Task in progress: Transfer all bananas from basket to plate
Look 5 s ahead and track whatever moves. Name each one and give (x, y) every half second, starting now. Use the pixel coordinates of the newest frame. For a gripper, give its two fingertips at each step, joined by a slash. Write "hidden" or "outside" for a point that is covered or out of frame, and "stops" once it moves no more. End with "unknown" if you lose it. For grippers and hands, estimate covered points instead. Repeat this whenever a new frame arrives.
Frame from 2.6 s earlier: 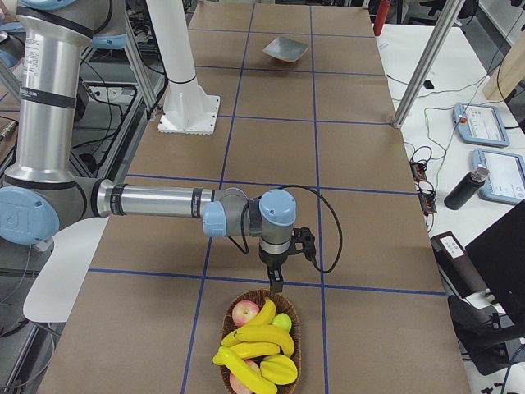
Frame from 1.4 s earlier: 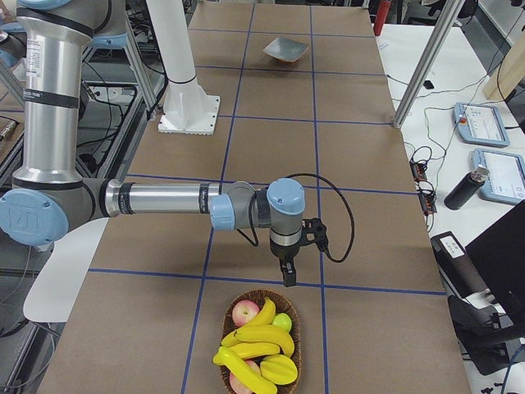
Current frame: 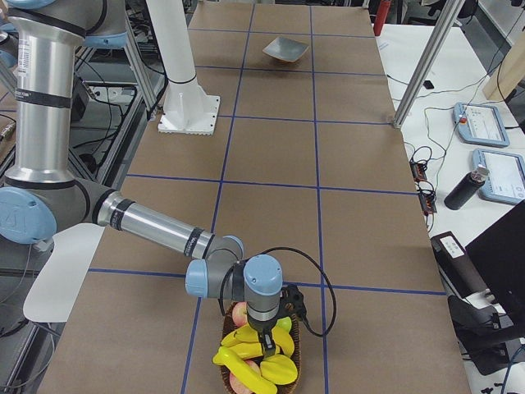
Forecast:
curved yellow banana: (267, 336) (279, 330) (292, 322) (336, 291) (356, 225) (351, 180) (342, 138) (329, 105) (312, 84) (304, 70) (299, 64)
robot's left gripper: outside outside outside outside outside outside (316, 15)/(314, 15) (311, 28)/(317, 25) (303, 36)/(315, 31) (293, 48)/(306, 44) (288, 53)/(301, 49)
robot's right gripper: (259, 324)/(266, 351) (264, 327)/(268, 342) (282, 314)/(287, 328) (324, 283)/(329, 296) (345, 219)/(350, 230) (348, 163)/(353, 172) (336, 126)/(341, 135) (319, 103)/(326, 110) (302, 84)/(309, 89) (293, 72)/(301, 75) (291, 68)/(299, 70)

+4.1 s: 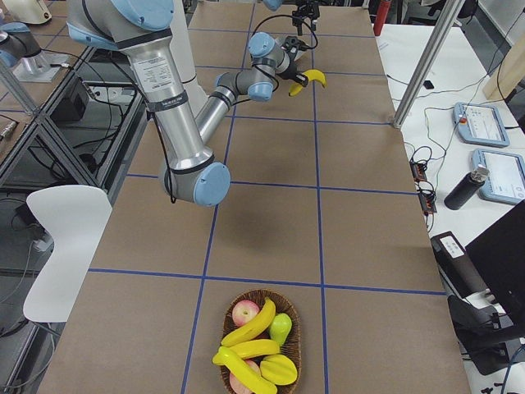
curved yellow banana: (308, 79) (303, 68) (298, 63) (292, 58) (291, 57) (290, 56) (289, 54) (285, 50) (281, 46) (285, 44) (289, 42)
robot's left gripper: (301, 38)/(313, 33) (291, 50)/(304, 47) (288, 53)/(301, 49) (289, 54)/(301, 50) (289, 54)/(300, 51) (292, 55)/(297, 53) (292, 54)/(297, 52) (286, 49)/(291, 47) (288, 44)/(292, 43) (296, 42)/(299, 41) (299, 38)/(301, 38)
robot's right gripper: (299, 81)/(306, 85) (293, 70)/(301, 73) (290, 67)/(298, 69) (283, 62)/(291, 64) (280, 59)/(288, 62) (277, 57)/(288, 61) (281, 54)/(297, 63) (309, 74)/(321, 87) (331, 109)/(344, 125) (341, 142)/(357, 160) (347, 162)/(366, 180)

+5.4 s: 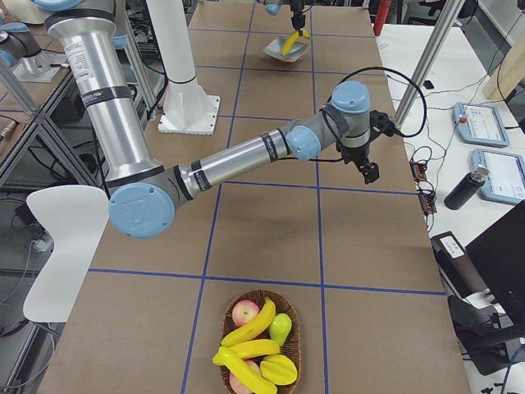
robot's left gripper: (298, 38)/(301, 38) (298, 39)/(301, 39) (297, 36)/(302, 34) (299, 27)/(302, 25) stops
robot's right gripper: (349, 163)/(368, 182) (350, 163)/(369, 181) (350, 166)/(369, 184) (341, 201)/(359, 223) (311, 273)/(323, 304) (256, 338)/(249, 378) (231, 342)/(210, 373) (233, 361)/(208, 388) (236, 362)/(211, 385) (239, 357)/(215, 381) (239, 353)/(217, 377)

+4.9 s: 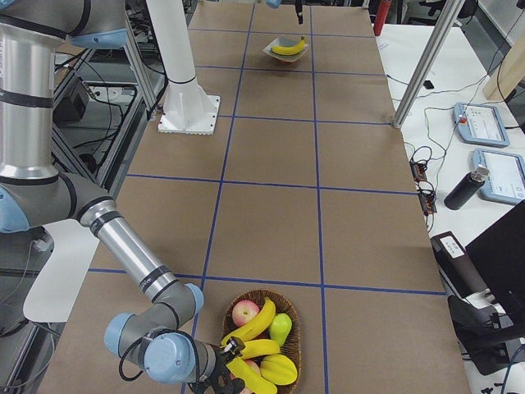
long bright yellow banana: (244, 373) (246, 374) (250, 374) (275, 364) (305, 344) (340, 262) (354, 184) (343, 147) (332, 110) (321, 89) (311, 74)
robot's left gripper: (301, 26)/(301, 24) (301, 26)/(301, 23) (301, 26)/(300, 23) (300, 26)/(300, 24) (301, 26)/(301, 23) (309, 26)/(307, 22) (317, 37)/(314, 32) (310, 40)/(313, 35) (301, 42)/(309, 37) (298, 44)/(309, 39) (295, 47)/(308, 44)
robot's right gripper: (240, 353)/(217, 377) (235, 357)/(220, 373) (241, 355)/(231, 367) (260, 345)/(252, 357) (289, 325)/(282, 340) (323, 247)/(321, 261) (336, 184)/(340, 195) (336, 145)/(342, 153) (321, 116)/(327, 122) (306, 90)/(313, 94) (297, 75)/(303, 77)

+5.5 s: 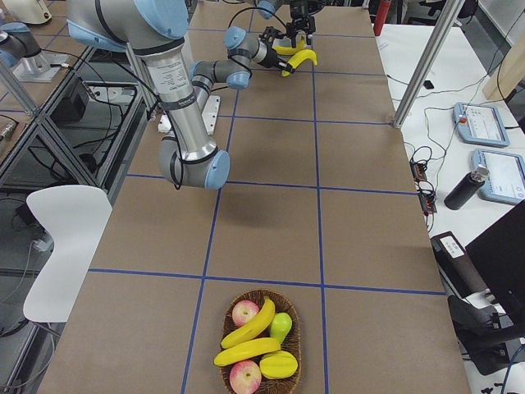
long bright yellow banana: (300, 59) (296, 57) (291, 54) (286, 52) (285, 51) (284, 51) (283, 44) (283, 37) (288, 34) (292, 30) (293, 32)
robot's left gripper: (295, 50)/(308, 47) (294, 51)/(308, 48) (292, 55)/(305, 52) (294, 57)/(299, 56) (294, 57)/(299, 56) (292, 55)/(296, 54) (290, 43)/(293, 42) (296, 37)/(297, 36) (302, 31)/(303, 30) stops
robot's right gripper: (288, 70)/(293, 72) (280, 70)/(285, 71) (277, 63)/(283, 65) (277, 63)/(282, 64) (272, 57)/(284, 61) (281, 54)/(295, 61) (310, 75)/(324, 84) (331, 100)/(346, 112) (345, 134)/(365, 146) (348, 162)/(372, 176) (347, 166)/(371, 180)

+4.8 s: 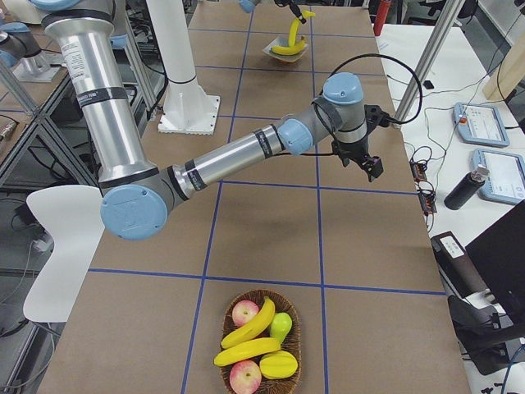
long bright yellow banana: (295, 28) (289, 38) (292, 48) stops
robot's left gripper: (305, 25)/(304, 25) (299, 37)/(298, 37) (294, 42)/(292, 42) (294, 43)/(291, 42) (293, 43)/(290, 42) (299, 34)/(296, 35) (301, 24)/(297, 26) (303, 24)/(299, 26) stops
robot's right gripper: (348, 166)/(372, 179) (348, 167)/(371, 180) (349, 165)/(373, 179) (349, 164)/(373, 177) (349, 166)/(373, 180) (340, 186)/(360, 207) (303, 233)/(317, 259) (276, 295)/(287, 327) (261, 323)/(268, 358) (257, 332)/(261, 365) (257, 333)/(261, 362)

